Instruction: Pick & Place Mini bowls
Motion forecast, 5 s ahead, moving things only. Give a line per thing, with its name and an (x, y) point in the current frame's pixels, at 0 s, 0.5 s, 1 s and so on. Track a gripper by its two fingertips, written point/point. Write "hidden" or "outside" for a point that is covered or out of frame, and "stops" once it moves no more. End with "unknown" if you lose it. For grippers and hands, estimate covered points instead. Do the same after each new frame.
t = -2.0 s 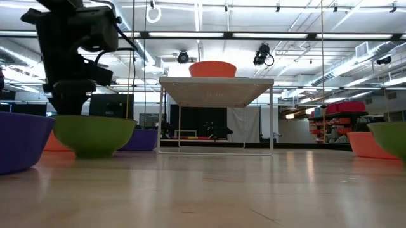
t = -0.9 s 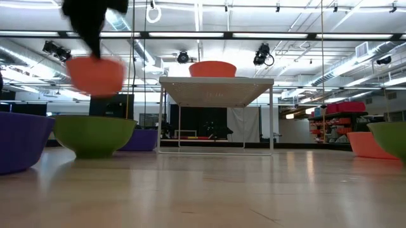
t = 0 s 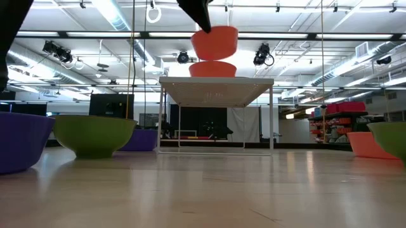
orange bowl: (214, 43) (212, 52) (212, 62) (211, 70) stops
green bowl: (403, 142) (403, 142) (403, 142) (403, 142) (403, 142) (403, 142) (403, 142) (403, 142) (403, 142) (402, 142) (392, 116)
robot's left gripper: (208, 33)/(208, 33) (206, 44)/(206, 44) (208, 55)/(208, 55) (206, 63)/(206, 63) (207, 60)/(205, 59) (183, 20)/(179, 12) (173, 18)/(169, 10) (157, 29)/(151, 20) (154, 26)/(147, 17) stops

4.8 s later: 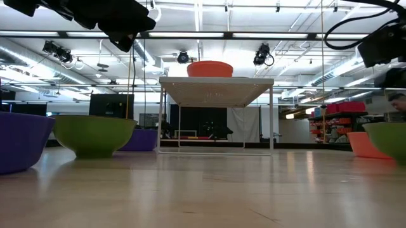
green bowl: (400, 142) (379, 77) (251, 1) (233, 53) (234, 68) (237, 75) stops
robot's left gripper: (154, 27)/(147, 17) (154, 27)/(147, 18) (155, 28)/(148, 18) (166, 3)/outside outside outside stops
robot's right gripper: outside outside outside (239, 46)/(239, 46) (240, 64)/(240, 64) (242, 71)/(242, 71) (242, 72)/(242, 72) (242, 72)/(241, 71) (242, 71)/(239, 69) (248, 66)/(247, 66) (248, 68)/(248, 68)

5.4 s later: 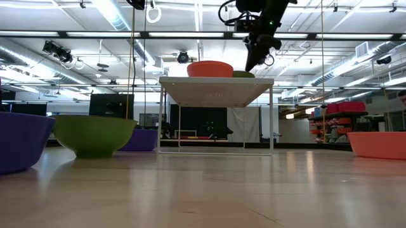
purple bowl: (9, 142) (9, 142) (9, 142) (9, 142) (9, 142) (9, 142) (13, 139) (79, 60) (136, 23) (161, 48) (186, 72)
robot's left gripper: outside outside outside outside outside outside outside outside (161, 26)/(161, 26) (192, 48)/(192, 48) (194, 69)/(194, 69)
robot's right gripper: (247, 71)/(247, 71) (244, 59)/(244, 59) (245, 40)/(245, 40) (246, 12)/(246, 13) (244, 22)/(244, 23) (244, 23)/(244, 24) (244, 24)/(244, 24) (244, 24)/(244, 24) (261, 31)/(261, 32) stops

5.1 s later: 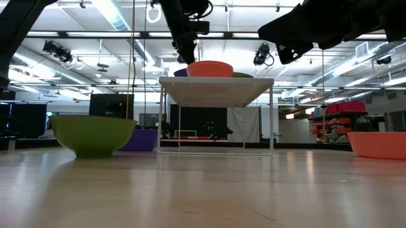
green bowl: (93, 136) (93, 136) (93, 136) (93, 136) (93, 136) (93, 136) (93, 136) (92, 135) (93, 135) (127, 95) (152, 81)
robot's left gripper: (194, 69)/(194, 69) (193, 74)/(193, 74) (193, 74)/(194, 74) (182, 51)/(183, 50) (147, 8)/(147, 5) (94, 26)/(93, 25) (72, 92)/(50, 86) (65, 118)/(67, 116) (88, 129)/(90, 127) (126, 99)/(126, 98) (149, 94)/(150, 93)
robot's right gripper: (262, 33)/(261, 33) (262, 33)/(261, 33) (262, 33)/(262, 34) (263, 39)/(263, 39) (265, 42)/(264, 42) (259, 31)/(258, 32) (245, 26)/(245, 27) (243, 27)/(243, 28) (242, 22)/(242, 23) outside (200, 15)/(188, 16)

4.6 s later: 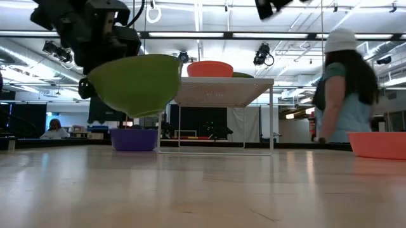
green bowl: (136, 85) (157, 80) (161, 77) (192, 50) (218, 17) (231, 39) (235, 69) (238, 74) stops
robot's left gripper: (132, 96)/(132, 95) (150, 95)/(150, 94) (155, 91)/(155, 89) (176, 40)/(174, 18) (148, 35)/(144, 18) (145, 38)/(142, 23) stops
robot's right gripper: outside (195, 41)/(181, 38) (190, 58)/(187, 57) (214, 52)/(214, 52) outside (233, 34)/(233, 34) (231, 64)/(231, 64) (235, 67)/(235, 67) (235, 71)/(235, 71) (233, 70)/(234, 69) (251, 37)/(250, 39)

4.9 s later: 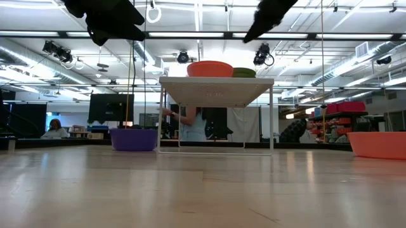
orange bowl: (384, 145) (384, 145) (384, 145) (382, 145) (362, 124) (254, 7) (223, 35) (212, 52) (213, 59) (212, 63) (211, 68)
robot's right gripper: (241, 44)/(241, 44) (338, 51)/(330, 57) (400, 129)/(389, 126) (393, 146)/(387, 145) (377, 123)/(376, 123) outside (220, 36)/(220, 36) (224, 53)/(224, 52) (224, 60)/(223, 59) (225, 59)/(221, 58) (228, 16)/(223, 22)

